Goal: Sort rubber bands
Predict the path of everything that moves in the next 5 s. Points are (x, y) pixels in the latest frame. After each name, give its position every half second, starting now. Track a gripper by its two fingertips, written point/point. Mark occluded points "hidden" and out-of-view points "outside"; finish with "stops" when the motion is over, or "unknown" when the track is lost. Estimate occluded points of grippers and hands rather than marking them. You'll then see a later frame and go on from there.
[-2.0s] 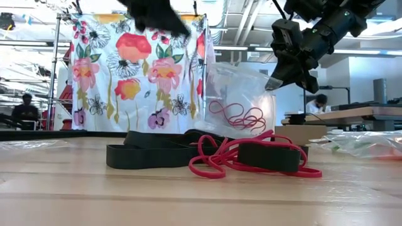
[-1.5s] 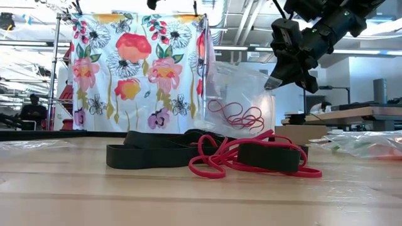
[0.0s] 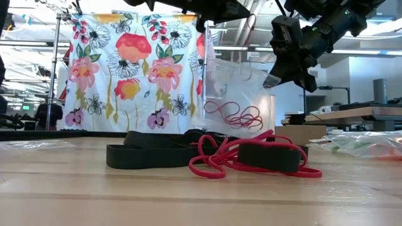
thin red rubber band: (248, 33) (258, 51) (248, 63) (246, 70) (246, 78) (242, 97) (243, 105) (244, 107) (245, 108) stops
thin red rubber band: hidden hidden hidden hidden hidden hidden hidden hidden hidden (176, 127) (212, 28)
robot's left gripper: (249, 15)/(249, 15) (247, 28)/(247, 28) (246, 37)/(246, 37) (243, 44)/(243, 44) (237, 56)/(237, 56) (234, 59)/(237, 57) (199, 25)/(201, 21) (176, 103)/(180, 103) (171, 151)/(176, 153) (175, 141)/(175, 141) (215, 8)/(215, 7)

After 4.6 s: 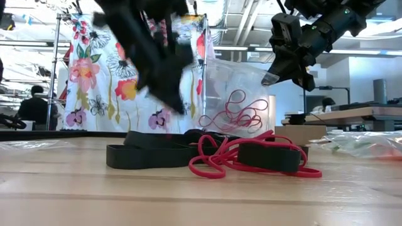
thin red rubber band: (176, 127) (215, 28) (228, 25) (229, 18) (234, 31) (239, 44) (244, 56) (242, 69) (243, 69) (243, 71) (242, 77)
robot's left gripper: (181, 119)/(181, 119) outside outside outside (241, 8)/(241, 8) (241, 10)/(241, 10) (240, 29)/(240, 29) (237, 41)/(237, 41) (239, 40)/(239, 40) (239, 46)/(239, 46) (235, 54)/(237, 52)

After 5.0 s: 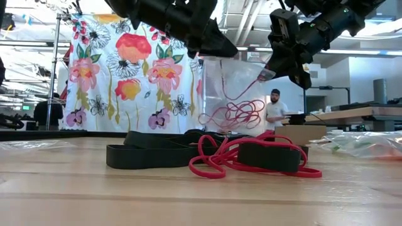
clear plastic zip bag: (234, 95) (238, 101) (242, 107) (239, 109) (240, 105) (238, 104) (237, 103) (237, 102) (237, 103) (240, 104) (231, 88)
thin red rubber band: (245, 112) (251, 119) (256, 126) (251, 126) (248, 122) (247, 122) (246, 121) (246, 121) (248, 125) (253, 131) (247, 120)
thin red rubber band: (242, 77) (248, 83) (253, 90) (250, 94) (252, 89) (251, 88) (250, 87) (249, 87) (251, 86) (256, 90) (249, 74)
bunch of thin red rubber bands: (230, 118) (236, 124) (242, 130) (239, 129) (239, 126) (237, 124) (235, 123) (235, 124) (236, 126) (240, 132) (232, 120)
robot's left gripper: (235, 54)/(237, 52) (234, 54)/(238, 50) (218, 34)/(223, 30) (191, 50)/(196, 48) (190, 51)/(196, 49) (191, 50)/(196, 48) (191, 50)/(196, 49) (192, 49)/(198, 46) (193, 48)/(199, 46) (189, 55)/(196, 53) (207, 98)/(213, 95)
robot's right gripper: (258, 79)/(258, 79) (258, 81)/(258, 81) (266, 93)/(266, 93) (265, 94)/(265, 94) (263, 91)/(263, 91) (262, 90)/(262, 90) (261, 89)/(261, 89) (260, 87)/(260, 87) (260, 87)/(260, 87) (266, 93)/(266, 93) (262, 72)/(262, 73)

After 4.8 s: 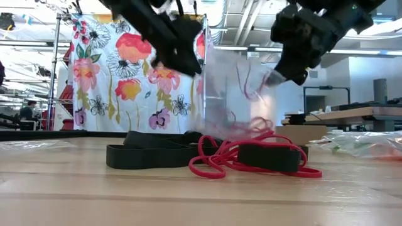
clear plastic zip bag: (236, 96) (223, 75) (225, 71) (227, 64) (234, 80) (236, 86) (234, 83) (234, 80) (237, 77) (240, 73) (237, 77)
thin red rubber band: (251, 127) (241, 110) (239, 111) (237, 96) (247, 116) (251, 123) (249, 121) (247, 118) (247, 115) (247, 113) (247, 117)
thin red rubber band: (252, 82) (246, 62) (253, 62) (258, 55) (254, 72) (255, 76) (257, 72) (259, 70) (262, 68) stops
bunch of thin red rubber bands: (237, 128) (223, 108) (220, 107) (221, 86) (230, 111) (233, 120) (232, 118) (231, 114) (232, 109) (232, 103) (232, 110)
robot's left gripper: (195, 76)/(201, 74) (225, 111)/(229, 104) (253, 74)/(255, 63) (258, 63)/(260, 52) (254, 71)/(258, 62) (247, 82)/(251, 75) (240, 92)/(244, 83) (249, 83)/(254, 75) (264, 56)/(267, 45) (257, 52)/(261, 44) (249, 58)/(253, 50)
robot's right gripper: (267, 84)/(267, 84) (258, 63)/(258, 64) (260, 66)/(260, 67) (261, 68)/(261, 69) (264, 72)/(264, 73) (264, 72)/(264, 73) (263, 71)/(263, 71) (262, 69)/(261, 69) (261, 69)/(261, 70) (267, 77)/(267, 77) (267, 77)/(267, 77)

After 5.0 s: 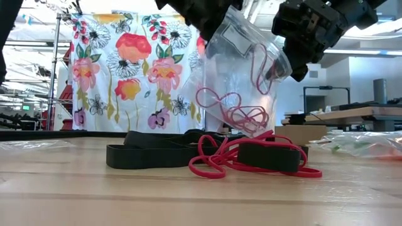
clear plastic zip bag: (237, 77) (242, 80) (242, 78) (235, 78) (234, 81) (235, 87) (236, 93) (238, 96) stops
thin red rubber band: (247, 117) (252, 122) (252, 120) (248, 117) (245, 118) (245, 122) (249, 126) (251, 128) stops
thin red rubber band: (264, 69) (264, 72) (263, 70) (259, 69) (254, 53) (256, 41) (260, 35) (263, 26) (258, 30) (255, 32) (258, 28)
bunch of thin red rubber bands: (232, 110) (237, 117) (237, 117) (231, 113) (230, 116) (229, 119) (232, 123) (234, 125) stops
robot's left gripper: (249, 58)/(253, 50) (245, 61)/(247, 54) (253, 59)/(256, 53) (251, 61)/(253, 59) (249, 52)/(249, 52) (266, 19)/(266, 19) (269, 7)/(269, 7) outside outside (254, 10)/(254, 10) outside

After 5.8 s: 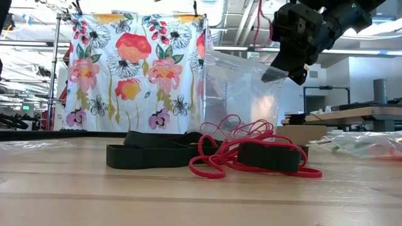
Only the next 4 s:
clear plastic zip bag: (239, 99) (239, 99) (237, 97) (236, 97) (243, 109) (243, 109) (243, 109) (243, 109) (254, 107)
thin red rubber band: (253, 130) (253, 130) (251, 127) (249, 128) (260, 132) (260, 132) (260, 132) (260, 132) (270, 130)
thin red rubber band: (263, 22) (257, 37) (253, 44) (254, 43) (246, 62) (244, 74) (245, 92) (251, 113) (260, 118)
bunch of thin red rubber bands: (237, 129) (237, 129) (234, 126) (233, 126) (244, 134) (244, 134) (244, 134) (244, 134) (255, 133)
robot's left gripper: outside (252, 6)/(252, 6) (255, 14)/(255, 14) (255, 17)/(255, 17) (246, 32)/(246, 32) (245, 36)/(245, 36) (250, 58)/(252, 57) (249, 66)/(253, 66) (213, 39)/(215, 39)
robot's right gripper: (263, 79)/(263, 80) (263, 79)/(263, 80) (260, 76)/(260, 77) (259, 78)/(259, 78) (261, 85)/(261, 85) (261, 85)/(261, 85) (261, 85)/(261, 85) (262, 85)/(262, 86) (272, 84)/(273, 84)

